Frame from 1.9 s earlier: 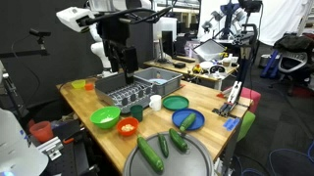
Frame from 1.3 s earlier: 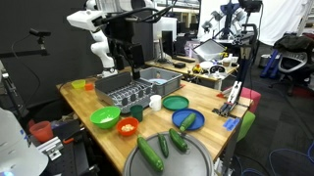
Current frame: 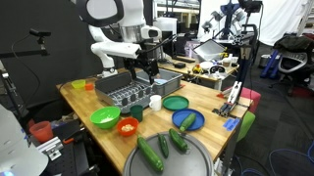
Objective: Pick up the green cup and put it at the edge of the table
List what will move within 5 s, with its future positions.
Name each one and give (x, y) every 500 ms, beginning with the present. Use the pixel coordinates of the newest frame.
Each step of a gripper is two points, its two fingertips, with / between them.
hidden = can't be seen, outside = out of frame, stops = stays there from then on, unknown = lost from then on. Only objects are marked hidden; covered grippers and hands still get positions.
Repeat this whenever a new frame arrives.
dark green cup: (137, 113) (137, 113) (137, 113) (137, 113) (137, 113) (137, 113) (137, 112) (141, 109) (145, 106) (142, 102) (125, 97)
gripper: (152, 83)/(135, 79) (150, 83)/(134, 78) (150, 93)/(135, 89) (151, 99)/(137, 94) (150, 101)/(136, 96) (151, 115)/(137, 109) (153, 118)/(140, 113) (149, 117)/(143, 115) (152, 113)/(151, 113) (152, 101)/(151, 101) (132, 89)/(131, 89)

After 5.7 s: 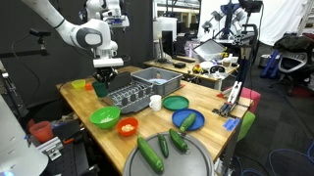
dark green cup: (100, 89) (96, 91) (93, 91) (89, 94) (88, 99) (87, 100) (86, 101) (86, 101) (86, 102) stops
gripper: (107, 88)/(106, 88) (102, 90)/(102, 90) (101, 90)/(100, 90) (95, 93)/(94, 94) (93, 98)/(92, 98) (91, 98)/(90, 98) (87, 100)/(87, 100) (86, 99)/(86, 100) (88, 101)/(88, 101) (87, 101)/(87, 102) (83, 96)/(84, 98)

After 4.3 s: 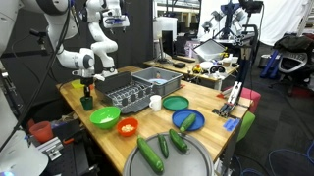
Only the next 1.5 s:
gripper: (87, 101)/(87, 101) (85, 99)/(86, 101) (76, 87)/(78, 89) (75, 84)/(77, 86)

